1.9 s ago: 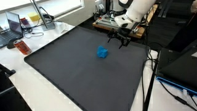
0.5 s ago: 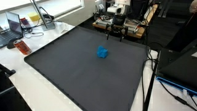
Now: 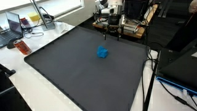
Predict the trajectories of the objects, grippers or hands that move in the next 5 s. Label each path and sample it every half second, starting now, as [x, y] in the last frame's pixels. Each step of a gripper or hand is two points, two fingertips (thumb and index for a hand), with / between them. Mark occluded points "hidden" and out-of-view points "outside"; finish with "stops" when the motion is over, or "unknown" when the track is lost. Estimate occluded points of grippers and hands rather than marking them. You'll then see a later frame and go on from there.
gripper: [106, 40]/[118, 40] [107, 42]/[118, 41] [107, 41]/[118, 39] [105, 41]/[117, 39] [103, 42]/[113, 42] [102, 42]/[113, 42] [103, 42]/[114, 42] [104, 42]/[115, 42] [108, 42]/[118, 42] [106, 39]/[117, 40] [102, 39]/[112, 40]

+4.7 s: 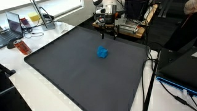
gripper: [104, 39]/[115, 40] [102, 39]/[112, 40] [102, 39]/[113, 40] [101, 39]/[110, 41] [102, 40]/[108, 43] [105, 41]/[110, 44] [100, 38]/[101, 42] [102, 35]/[101, 39] [94, 28]/[91, 31] [93, 29]/[90, 32] [93, 33]/[90, 38]

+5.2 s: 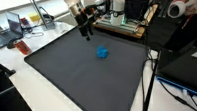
human hand: [180, 4]/[169, 14] [183, 6]/[172, 18] [187, 9]/[176, 21] [193, 11]/[181, 22] outside outside outside outside outside outside outside
gripper: [92, 35]/[89, 40] [92, 39]/[89, 44] [92, 42]/[90, 48] [92, 44]/[92, 51] [93, 46]/[94, 53] [93, 46]/[97, 55] [91, 49]/[98, 57] [93, 51]/[102, 58] [99, 49]/[109, 57] [101, 40]/[113, 48] [103, 29]/[115, 35]

